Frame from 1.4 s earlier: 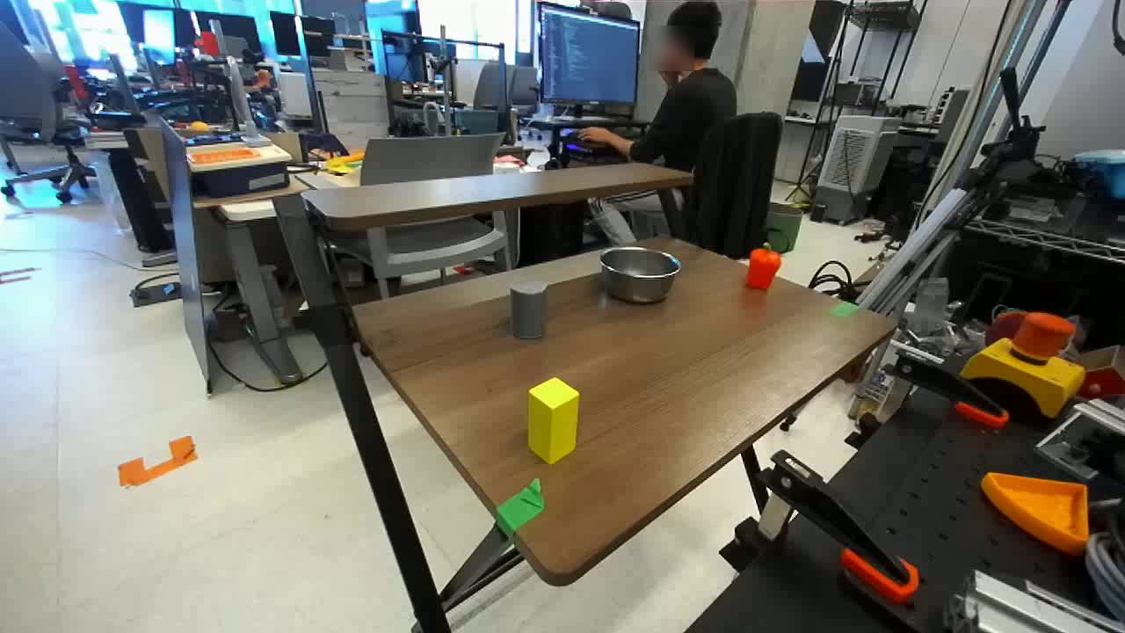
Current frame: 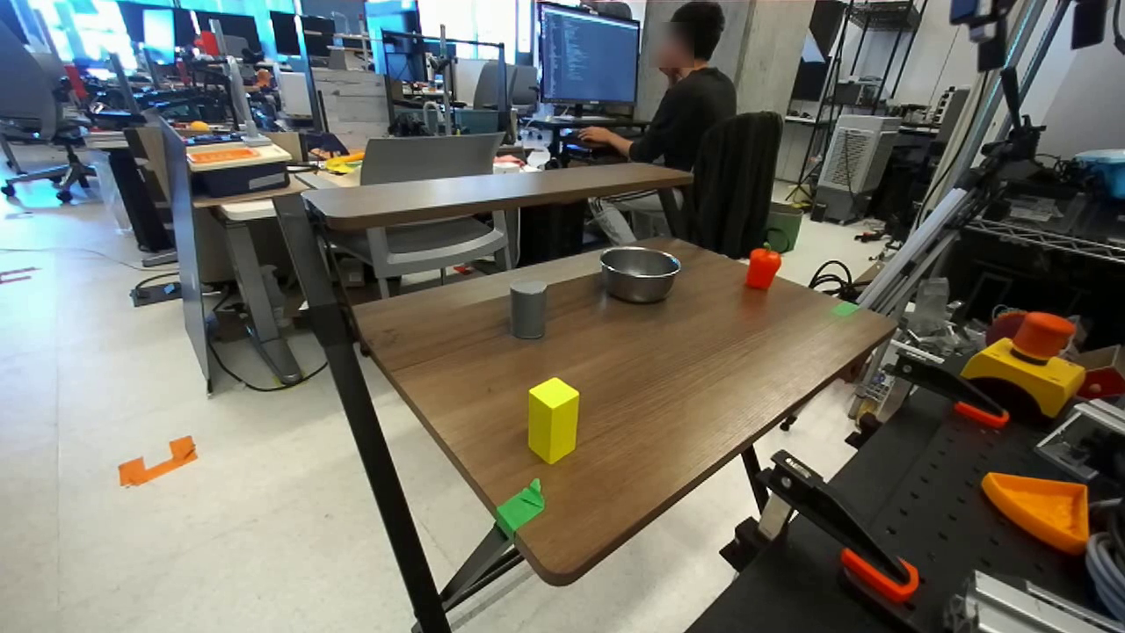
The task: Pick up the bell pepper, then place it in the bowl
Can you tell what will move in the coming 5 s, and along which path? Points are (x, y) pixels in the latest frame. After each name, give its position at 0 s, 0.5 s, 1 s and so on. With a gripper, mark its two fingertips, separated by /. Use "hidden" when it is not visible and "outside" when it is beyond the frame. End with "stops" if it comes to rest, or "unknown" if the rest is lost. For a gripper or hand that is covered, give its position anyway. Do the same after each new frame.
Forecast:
red bell pepper: (763, 267) (763, 267) (763, 267) (763, 267) (762, 267) (762, 267) (756, 258) (738, 223) (688, 198) (660, 214) (647, 238)
gripper: (1085, 49)/(996, 71) (887, 131)/(811, 139) (799, 176)/(737, 178) (768, 220)/(712, 221) (776, 252)/(720, 258) (785, 257)/(729, 265) (783, 268)/(747, 274) (762, 228)/(729, 232) (707, 196)/(671, 196) (681, 212)/(644, 212) (666, 240)/(631, 242)

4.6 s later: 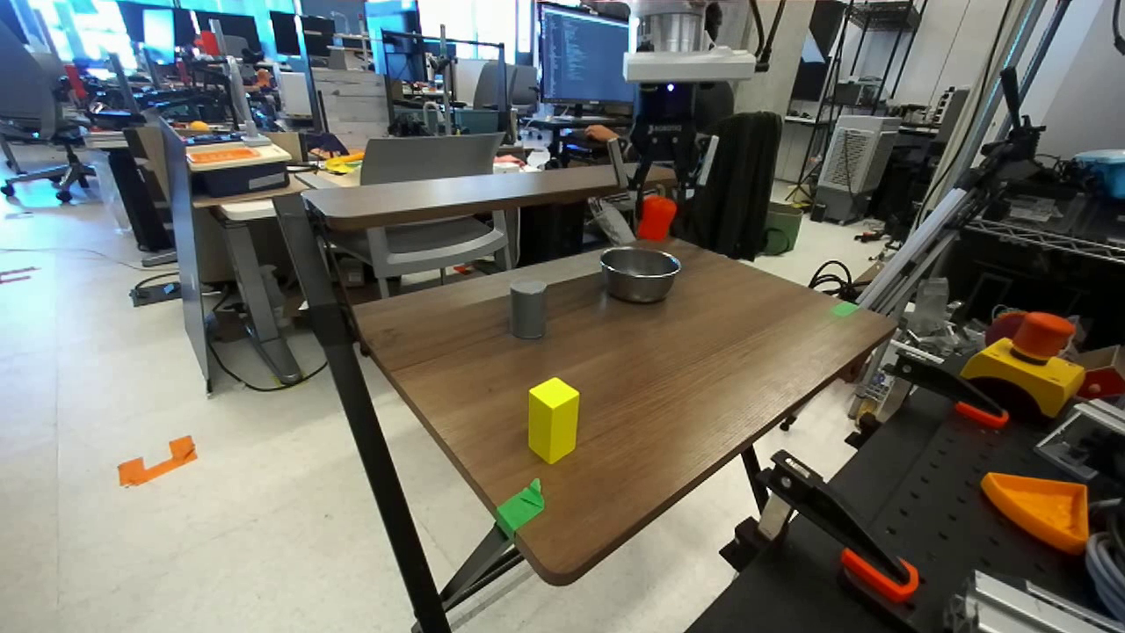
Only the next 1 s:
red bell pepper: (656, 218) (645, 243) (642, 260)
gripper: (678, 217)/(642, 218) (663, 245)/(629, 247) (661, 266)/(627, 269)

